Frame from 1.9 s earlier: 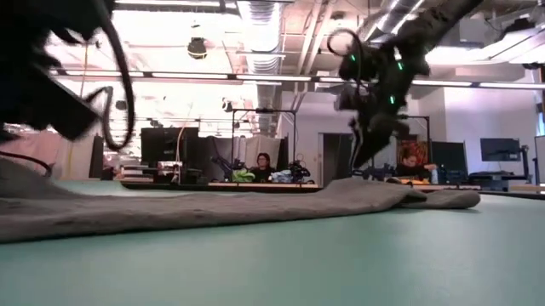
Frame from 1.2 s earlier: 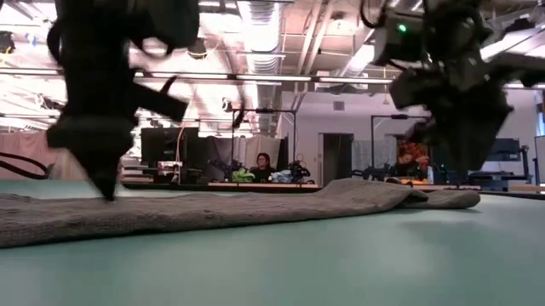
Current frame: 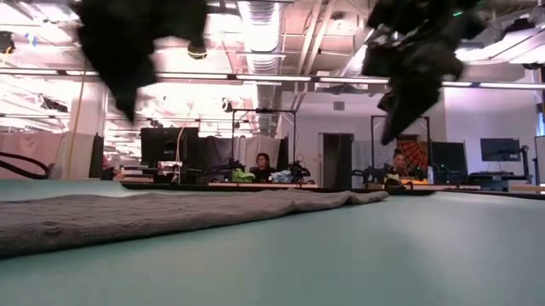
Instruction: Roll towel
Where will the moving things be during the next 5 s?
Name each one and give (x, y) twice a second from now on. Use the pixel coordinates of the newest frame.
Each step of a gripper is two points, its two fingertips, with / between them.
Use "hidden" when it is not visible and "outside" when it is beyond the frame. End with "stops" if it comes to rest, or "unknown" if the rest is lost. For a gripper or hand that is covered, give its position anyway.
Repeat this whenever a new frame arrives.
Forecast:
grey woven towel: (145, 214) (145, 214) (96, 211) (82, 210) (78, 209) (77, 210) (82, 220) (119, 237) (119, 237) (175, 243) (224, 245)
left gripper: (129, 122)/(134, 122) (283, 165)/(288, 164) (208, 185)/(216, 185) (150, 163)/(157, 163) (106, 131)/(111, 130) (8, 204)/(18, 203) (32, 193)/(41, 193) (148, 155)/(153, 153) (172, 176)/(178, 174) (162, 185)/(169, 185) (139, 190)/(147, 190)
right gripper: (381, 144)/(386, 144) (385, 127)/(390, 130) (395, 124)/(401, 127) (390, 124)/(396, 128) (381, 124)/(387, 129) (155, 130)/(164, 158) (54, 203)/(63, 224) (260, 172)/(272, 177) (219, 124)/(228, 137) (260, 231)/(267, 238) (452, 218)/(463, 222)

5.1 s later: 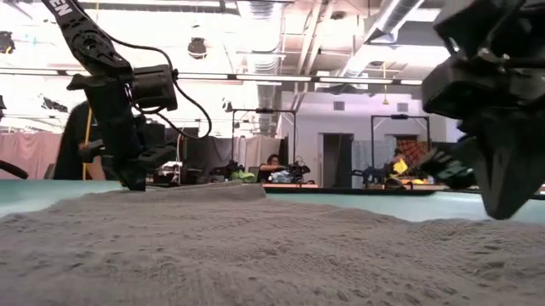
grey woven towel: (234, 245) (234, 243) (242, 239) (260, 232) stops
left gripper: (135, 191)/(143, 191) (163, 190)/(171, 190) (171, 189)/(179, 189) (151, 189)/(158, 189) (127, 190)/(132, 189) (174, 141)/(178, 141) (235, 112)/(243, 109) (297, 91)/(310, 85) (249, 155)/(292, 127) (153, 255)/(222, 210) (146, 279)/(176, 272)
right gripper: (490, 215)/(502, 219) (431, 224)/(447, 230) (392, 218)/(409, 224) (385, 191)/(395, 194) (406, 158)/(414, 163) (435, 177)/(445, 179) (449, 188)/(476, 196) (459, 196)/(507, 212) (457, 199)/(515, 218) (451, 199)/(510, 221) (461, 202)/(514, 228)

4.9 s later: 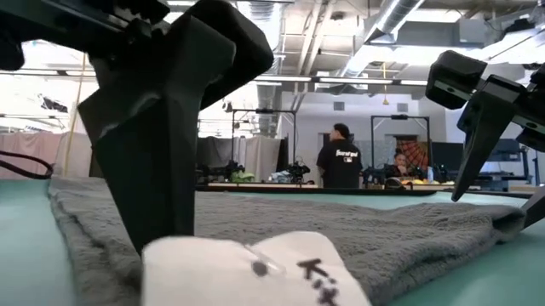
grey woven towel: (262, 231) (266, 235) (277, 224) (268, 200) (234, 123) (229, 146) (224, 169) (221, 183) (220, 181) (231, 161) (234, 135)
left gripper: (158, 272)/(183, 263) (98, 304)/(149, 304) (145, 272)/(192, 259) (158, 174)/(194, 162) (47, 61)/(81, 44) (63, 85)/(98, 66) (80, 109)/(115, 89) (84, 124)/(121, 103) (77, 124)/(115, 102) (97, 101)/(131, 78) (111, 52)/(143, 29)
right gripper: (455, 201)/(511, 229) (487, 207)/(526, 224) (509, 212)/(528, 229) (519, 174)/(536, 187) (482, 153)/(496, 156) (506, 179)/(515, 186) (530, 205)/(534, 216) (543, 221)/(543, 234) (542, 228)/(543, 241) (524, 208)/(535, 218) (482, 171)/(496, 175)

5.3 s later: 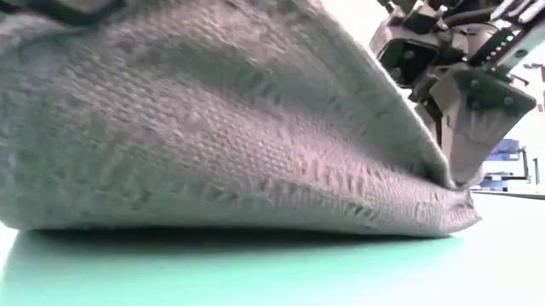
grey woven towel: (209, 136) (200, 174) (165, 192) (158, 197) (158, 197) (162, 205) (168, 215) (173, 224) (175, 227) (175, 232) (173, 236)
left gripper: (85, 24)/(121, 3) (43, 173)/(80, 143) (7, 181)/(13, 155) (0, 186)/(0, 106) (0, 173)/(189, 91) (0, 198)/(232, 122) (0, 233)/(226, 161) (0, 252)/(209, 186) (0, 255)/(193, 188) (0, 260)/(174, 200) (0, 261)/(155, 211)
right gripper: (448, 182)/(460, 186) (410, 196)/(425, 201) (388, 212)/(404, 218) (384, 215)/(400, 221) (384, 215)/(400, 221) (381, 208)/(400, 215) (376, 199)/(400, 208) (385, 169)/(417, 157) (407, 83)/(442, 79) (455, 80)/(508, 91) (449, 135)/(502, 151)

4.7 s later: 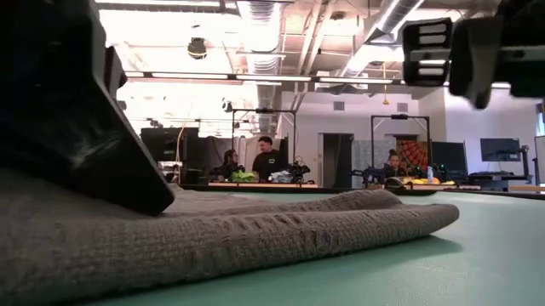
grey woven towel: (175, 235) (172, 236) (170, 237) (173, 226) (175, 223) (171, 223) (177, 220) (176, 219) (175, 217) (175, 218) (177, 221)
left gripper: (0, 263)/(163, 211) (0, 259)/(150, 210) (0, 255)/(136, 210) (30, 231)/(100, 203) (51, 217)/(81, 200) (48, 217)/(77, 200) (9, 217)/(38, 200) outside outside outside (9, 212)/(41, 189)
right gripper: (479, 107)/(543, 119) (429, 153)/(474, 173) (379, 200)/(403, 226) (390, 188)/(405, 202) (388, 195)/(399, 202) (376, 210)/(388, 216) (390, 209)/(403, 215) (386, 209)/(399, 215) (382, 209)/(395, 215) (378, 209)/(391, 215) (376, 210)/(390, 215)

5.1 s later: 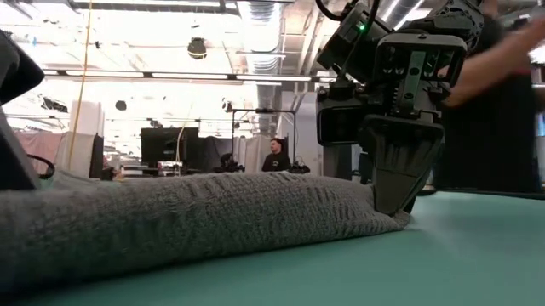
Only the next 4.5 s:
grey woven towel: (177, 222) (180, 226) (183, 230) (187, 232) (192, 220) (191, 211) (189, 216) stops
left gripper: (9, 212)/(41, 189) outside outside outside (0, 219)/(3, 192) (0, 211)/(5, 181) (0, 221)/(0, 191) stops
right gripper: (376, 210)/(389, 215) (390, 211)/(404, 217) (404, 212)/(418, 218) (416, 214)/(438, 222) (449, 175)/(494, 192) (455, 127)/(521, 155) (386, 162)/(460, 199) (374, 158)/(448, 198) (370, 161)/(442, 201) (357, 181)/(420, 222)

